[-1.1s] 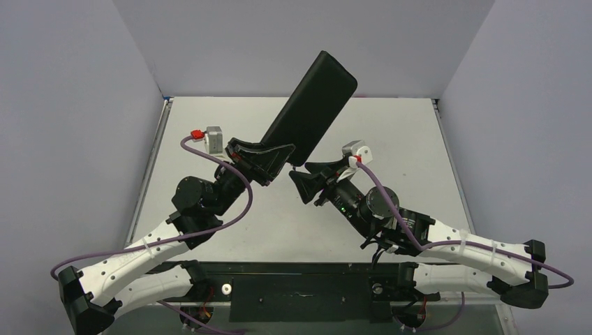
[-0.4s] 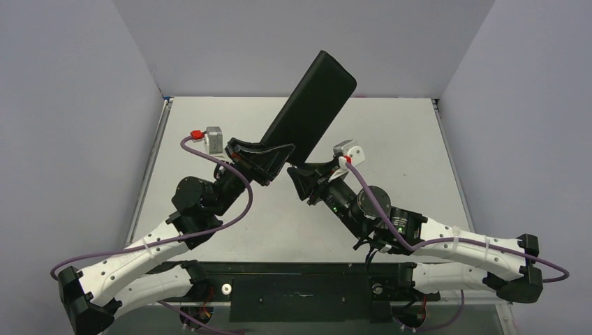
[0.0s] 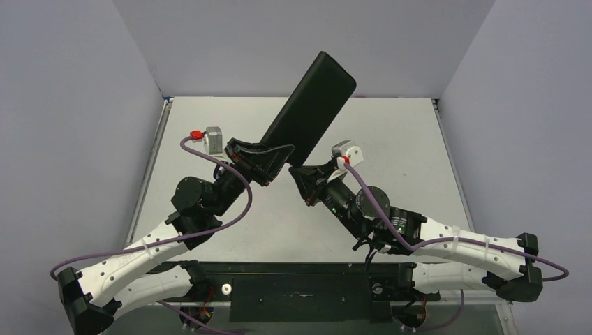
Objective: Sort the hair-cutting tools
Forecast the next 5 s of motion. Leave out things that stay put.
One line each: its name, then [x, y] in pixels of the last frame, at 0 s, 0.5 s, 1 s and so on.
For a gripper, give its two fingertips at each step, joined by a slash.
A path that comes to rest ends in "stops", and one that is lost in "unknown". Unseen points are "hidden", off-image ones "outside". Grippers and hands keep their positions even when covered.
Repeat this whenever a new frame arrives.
black zippered case: [308, 111] [306, 116] [308, 124] [309, 148] [310, 171] [314, 179] [318, 185] [315, 188] [302, 185] [292, 179] [292, 180]
left gripper: [294, 146]/[288, 152] [293, 150]/[287, 155] [293, 157]/[287, 163] [290, 175]/[284, 180] [287, 194]/[280, 197] [290, 198]/[283, 200] [293, 202]/[287, 202] [293, 204]/[287, 203] [286, 201]/[281, 200] [281, 195]/[277, 196] [284, 194]/[279, 195]
right gripper: [290, 168]/[293, 167] [292, 172]/[295, 170] [311, 168]/[313, 166] [334, 170]/[337, 167] [358, 171]/[361, 167] [362, 173]/[365, 169] [366, 174]/[368, 170] [363, 177]/[366, 173] [350, 182]/[353, 179] [335, 183]/[339, 181] [327, 191]/[331, 189]

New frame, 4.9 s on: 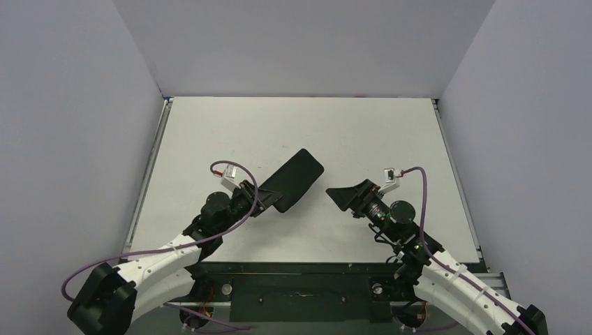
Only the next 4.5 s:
black zippered case: [290, 180] [304, 180] [308, 177] [308, 178] stops
left gripper: [282, 194]/[278, 196] [297, 189]/[291, 190] [294, 186]/[289, 183] [289, 190]/[282, 178] [281, 188]/[272, 170] [246, 169]/[216, 174] [223, 167]/[191, 172] [215, 168]/[183, 173] [208, 166]/[177, 173] [208, 166]/[177, 173]
right gripper: [326, 191]/[330, 189] [335, 195]/[338, 193] [339, 197]/[343, 195] [340, 199]/[345, 196] [340, 199]/[345, 196] [353, 186]/[357, 184] [361, 183]/[366, 180] [365, 181]/[372, 175] [376, 173]/[395, 163] [396, 165]/[438, 186]

